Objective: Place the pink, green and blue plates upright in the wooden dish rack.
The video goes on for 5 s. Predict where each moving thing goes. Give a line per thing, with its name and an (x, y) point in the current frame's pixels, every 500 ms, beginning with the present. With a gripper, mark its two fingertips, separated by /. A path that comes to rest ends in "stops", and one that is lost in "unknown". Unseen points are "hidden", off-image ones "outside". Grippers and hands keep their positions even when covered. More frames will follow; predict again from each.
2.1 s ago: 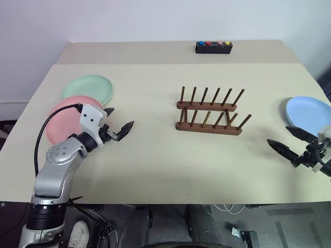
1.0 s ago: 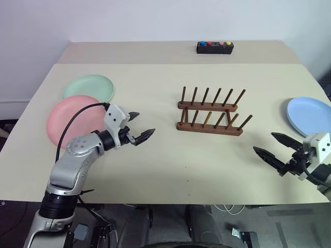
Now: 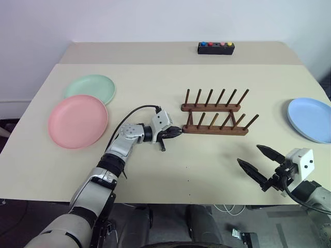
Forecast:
wooden dish rack: (217, 115) (217, 115) (217, 115) (213, 119) (218, 136) (220, 137) (220, 137) (220, 137) (219, 134) (216, 125) (215, 123)
left gripper: (182, 129)/(183, 132) (179, 128)/(184, 136) (188, 123)/(195, 139) (186, 134)/(189, 142) (185, 148)/(187, 158) (187, 147)/(189, 157) (179, 138)/(182, 155) (179, 159)/(180, 160) (188, 154)/(189, 157) (183, 145)/(184, 146) (182, 146)/(183, 147)
right gripper: (257, 145)/(237, 159) (255, 141)/(236, 154) (254, 141)/(235, 154) (254, 146)/(236, 161) (255, 160)/(238, 175) (255, 161)/(238, 177) (252, 163)/(242, 173) (247, 167)/(246, 169) (244, 156)/(242, 158) (239, 147)/(238, 148) (250, 147)/(246, 151)

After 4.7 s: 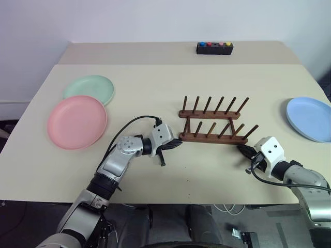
pink plate: (77, 122) (77, 122) (77, 122) (77, 122) (79, 118) (89, 112) (122, 80) (175, 38) (192, 41) (192, 42) (219, 26)
left gripper: (182, 141)/(183, 143) (182, 149)/(183, 150) (157, 127)/(161, 135) (71, 121)/(83, 113) (54, 120)/(60, 116) (61, 113)/(62, 116) (86, 74)/(88, 76) (132, 31)/(136, 31) (148, 32)/(152, 32) (142, 29)/(151, 28) (78, 0)/(109, 0)
right gripper: (238, 145)/(237, 146) (258, 148)/(252, 153) (247, 147)/(234, 170) (223, 131)/(214, 159) (217, 131)/(210, 160) (216, 130)/(208, 159) (212, 109)/(201, 139) (195, 72)/(184, 103) (189, 73)/(184, 98) (185, 81)/(185, 92) (203, 67)/(203, 72)

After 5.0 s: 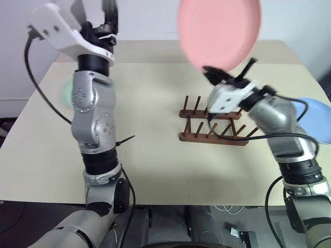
pink plate: (219, 26) (253, 66) (259, 80) (258, 91) (257, 102) (256, 108) stops
green plate: (89, 91) (89, 91) (89, 91) (89, 91) (89, 91) (89, 91) (89, 91) (89, 91) (88, 91) (90, 88) (135, 66)
left gripper: (78, 0)/(109, 0) (124, 85)/(142, 92) (145, 118)/(158, 130) (147, 119)/(161, 131) (150, 119)/(163, 131) (147, 117)/(161, 128) (128, 103)/(146, 112) (79, 106)/(88, 101) (72, 108)/(79, 98) (65, 96)/(68, 93) (100, 64)/(103, 63)
right gripper: (203, 67)/(203, 72) (250, 88)/(259, 85) (262, 93)/(272, 92) (262, 96)/(273, 91) (262, 98)/(275, 91) (261, 88)/(271, 87) (239, 58)/(223, 89) (196, 82)/(185, 115) (187, 94)/(178, 125) (187, 97)/(178, 127) (187, 85)/(180, 114)

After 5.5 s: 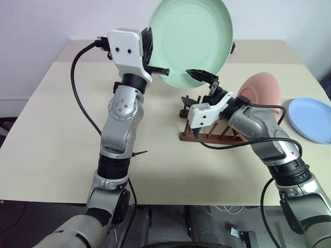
green plate: (190, 41) (193, 44) (195, 37) (206, 24) (214, 51) (223, 79) (226, 91) (227, 100) (228, 105) (229, 105) (227, 106)
left gripper: (147, 28)/(151, 28) (143, 31)/(162, 28) (101, 28)/(135, 20) (62, 36)/(94, 28) (103, 72)/(128, 75) (145, 109)/(162, 122) (157, 120)/(172, 137) (161, 125)/(175, 143) (165, 128)/(178, 147) (166, 129)/(180, 148) (169, 131)/(182, 151)
right gripper: (186, 70)/(181, 97) (185, 78)/(185, 94) (188, 73)/(187, 80) (201, 55)/(194, 60) (210, 73)/(211, 75) (218, 90)/(228, 90) (220, 95)/(235, 92) (219, 97)/(238, 91) (220, 97)/(243, 85) (244, 87)/(273, 68) (295, 98)/(324, 87)

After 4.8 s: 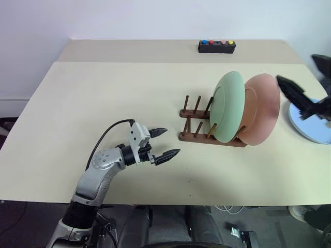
blue plate: (314, 119) (314, 119) (316, 118) (324, 80) (268, 42) (190, 46) (198, 72) (198, 83) (198, 91) (199, 99) (199, 104)
left gripper: (168, 129)/(180, 149) (170, 131)/(183, 151) (171, 130)/(184, 151) (170, 129)/(183, 149) (159, 123)/(173, 142) (144, 117)/(159, 134) stops
right gripper: (276, 76)/(311, 55) (297, 120)/(320, 114) (292, 134)/(304, 129) (308, 100)/(312, 97) (260, 62)/(268, 59) (188, 54)/(200, 52) (197, 70)/(208, 71) (198, 78)/(210, 78) (208, 84)/(226, 73) (219, 90)/(241, 68) (246, 107)/(270, 82)

